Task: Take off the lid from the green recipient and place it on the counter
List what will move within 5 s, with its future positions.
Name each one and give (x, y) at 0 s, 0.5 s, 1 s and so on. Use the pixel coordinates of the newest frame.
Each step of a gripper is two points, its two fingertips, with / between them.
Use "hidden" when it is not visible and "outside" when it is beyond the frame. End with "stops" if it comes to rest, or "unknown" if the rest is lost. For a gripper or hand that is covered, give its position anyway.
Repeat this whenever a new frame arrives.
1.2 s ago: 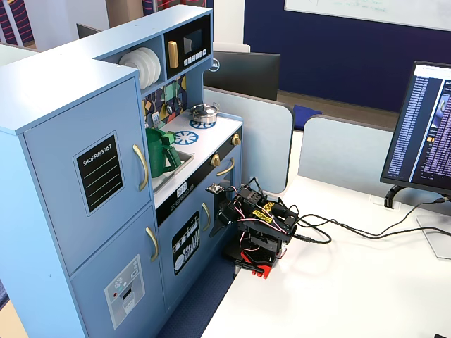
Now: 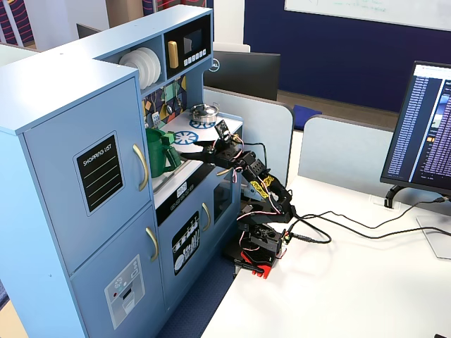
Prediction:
green lid: (156, 136) (156, 136) (156, 136) (156, 136) (156, 136) (156, 136) (176, 118) (192, 113) (195, 130) (196, 144) (197, 145)
black robot gripper: (180, 155)/(193, 143) (173, 152)/(185, 139) (165, 148)/(177, 135) (157, 145)/(169, 132) (159, 143)/(168, 134) (160, 140)/(168, 136) (181, 123)/(189, 120) (198, 118)/(206, 116) (201, 133)/(209, 131) (201, 146)/(209, 144) (198, 143)/(212, 140)

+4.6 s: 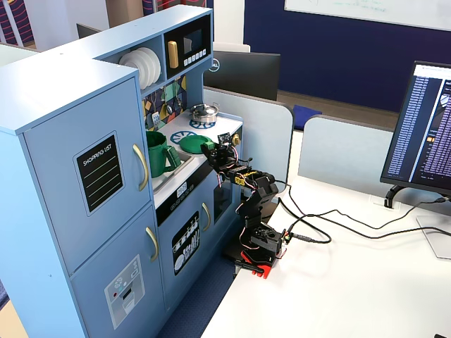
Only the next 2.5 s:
black robot gripper: (201, 146)/(209, 144) (197, 143)/(213, 139) (190, 167)/(206, 159) (187, 197)/(198, 188) (202, 226)/(206, 221) (211, 236)/(212, 233)

